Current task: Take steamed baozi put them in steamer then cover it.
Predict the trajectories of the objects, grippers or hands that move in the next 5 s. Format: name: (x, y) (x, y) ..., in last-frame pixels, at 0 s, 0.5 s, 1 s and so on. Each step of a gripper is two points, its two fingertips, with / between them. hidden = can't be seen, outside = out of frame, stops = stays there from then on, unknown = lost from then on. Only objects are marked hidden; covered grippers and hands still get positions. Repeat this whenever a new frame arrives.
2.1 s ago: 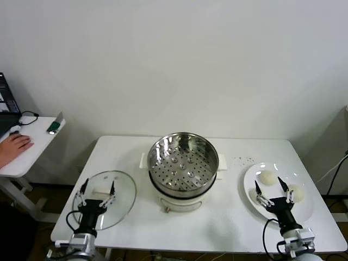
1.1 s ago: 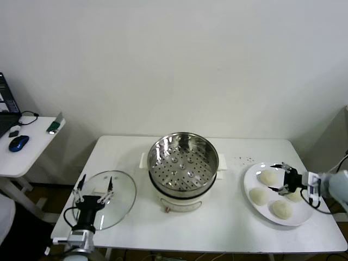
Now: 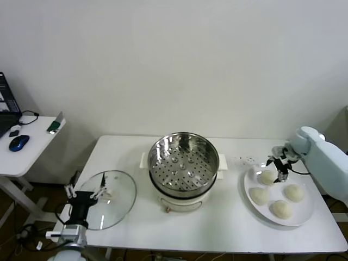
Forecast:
white baozi: (268, 177) (268, 177) (265, 168) (263, 158) (231, 145) (198, 131) (185, 147) (182, 153) stops
robot's left gripper: (76, 170)/(102, 173) (75, 171)/(102, 174) (73, 172)/(100, 175) (73, 175)/(100, 177) (75, 178)/(101, 180) (76, 178)/(102, 180) (71, 180)/(98, 182) (69, 183)/(95, 184) (69, 183)/(95, 184) (73, 182)/(99, 183) (72, 183)/(99, 185)
robot's right gripper: (268, 169)/(276, 186) (267, 171)/(274, 186) (268, 170)/(274, 183) (254, 145)/(263, 157) (216, 119)/(231, 127) (187, 135)/(203, 138) (176, 149)/(192, 151) (174, 153)/(193, 155) (182, 137)/(202, 143) (227, 135)/(238, 154) (259, 169)/(265, 189)

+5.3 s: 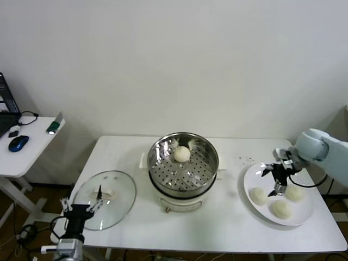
white baozi: (259, 196) (259, 196) (259, 195) (257, 185) (252, 161) (224, 140) (188, 141) (175, 152) (172, 160) (169, 168) (169, 169)
robot's left gripper: (72, 183)/(99, 185) (71, 186)/(97, 187) (69, 186)/(96, 187) (68, 187)/(95, 188) (71, 186)/(97, 188) (80, 184)/(106, 186) (80, 184)/(106, 186) (77, 186)/(104, 188) (76, 190)/(102, 191) (75, 191)/(102, 193) (67, 190)/(95, 190)
robot's right gripper: (264, 180)/(270, 200) (262, 185)/(267, 204) (259, 188)/(264, 206) (261, 188)/(264, 203) (257, 157)/(261, 172) (219, 129)/(221, 144) (184, 137)/(187, 151) (171, 157)/(174, 171) (169, 159)/(175, 176) (189, 143)/(196, 162) (238, 154)/(246, 174)

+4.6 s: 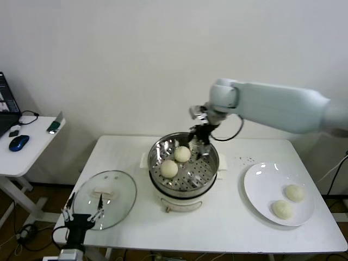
white baozi: (282, 209) (282, 209) (282, 209) (282, 209) (281, 209) (281, 207) (271, 169) (231, 151) (199, 156) (191, 174) (188, 182)
robot's left gripper: (74, 192)/(100, 194) (67, 189)/(94, 190) (61, 192)/(89, 192) (58, 197)/(86, 196) (58, 197)/(87, 197) (58, 196)/(86, 196) (60, 194)/(88, 194) (64, 192)/(92, 193) stops
robot's right gripper: (197, 142)/(205, 161) (247, 161)/(255, 181) (276, 190)/(286, 211) (280, 198)/(290, 219) (278, 200)/(289, 220) (279, 200)/(289, 216) (261, 160)/(276, 172) (218, 140)/(237, 147) (187, 162)/(206, 164) (181, 182)/(200, 182) (178, 175)/(200, 176)

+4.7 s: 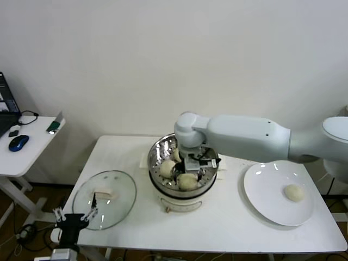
white baozi: (294, 192) (294, 192) (294, 192) (294, 192) (294, 192) (294, 192) (293, 192) (287, 174) (255, 152) (217, 130) (201, 150)
robot's left gripper: (66, 192)/(93, 193) (66, 192)/(94, 193) (68, 191)/(95, 192) (67, 191)/(95, 192) (66, 192)/(94, 194) (65, 193)/(93, 194) (66, 193)/(94, 194) (68, 193)/(96, 194) (77, 190)/(104, 193) (87, 184)/(114, 188) (88, 182)/(114, 187)
robot's right gripper: (178, 182)/(200, 182) (186, 163)/(208, 166) (233, 138)/(248, 155) (286, 167)/(295, 187) (299, 181)/(307, 201) (295, 184)/(302, 203) (293, 186)/(300, 202) (286, 172)/(292, 187) (256, 127)/(260, 141) (217, 126)/(221, 141) (200, 146)/(204, 161)

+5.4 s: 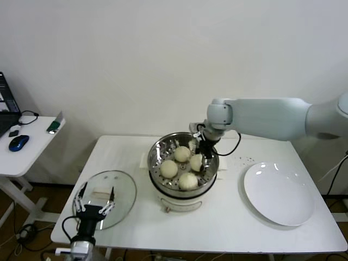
robot's left gripper: (86, 182)/(112, 186) (87, 180)/(112, 184) (85, 180)/(111, 184) (82, 176)/(108, 180) (80, 175)/(106, 180) (77, 175)/(104, 180) (76, 173)/(103, 178) (81, 169)/(101, 180) (104, 173)/(109, 186) (109, 182)/(110, 195) (108, 181)/(107, 194)
robot's right gripper: (199, 157)/(203, 171) (199, 156)/(205, 174) (205, 147)/(211, 165) (212, 119)/(214, 139) (234, 117)/(226, 137) (247, 120)/(234, 137) (256, 117)/(238, 131) (282, 140)/(260, 148) (294, 165)/(272, 169) (297, 171)/(274, 174) (300, 171)/(276, 174)

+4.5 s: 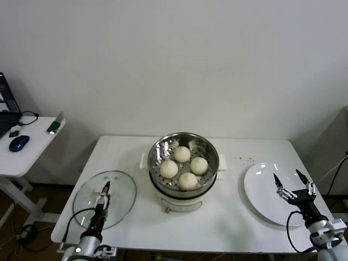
round glass lid: (104, 200) (104, 200) (104, 200) (103, 199) (99, 194) (93, 188) (112, 175) (131, 164) (153, 163) (174, 162) (183, 162)
robot's left gripper: (109, 182)/(110, 195) (108, 181)/(107, 194) (107, 177)/(106, 190) (107, 178)/(108, 185) (106, 179)/(106, 180) (97, 170)/(98, 171) (96, 154)/(96, 155) (133, 142)/(133, 144) (165, 136)/(165, 138) (179, 139)/(180, 141) (187, 141)/(187, 142)
robot's right gripper: (297, 171)/(274, 174) (300, 171)/(276, 174) (300, 171)/(277, 175) (302, 172)/(278, 176) (303, 171)/(279, 175) (302, 167)/(279, 171) (297, 162)/(274, 167) (290, 157)/(268, 162) (297, 158)/(274, 163) (305, 161)/(281, 166) (310, 164)/(286, 168)

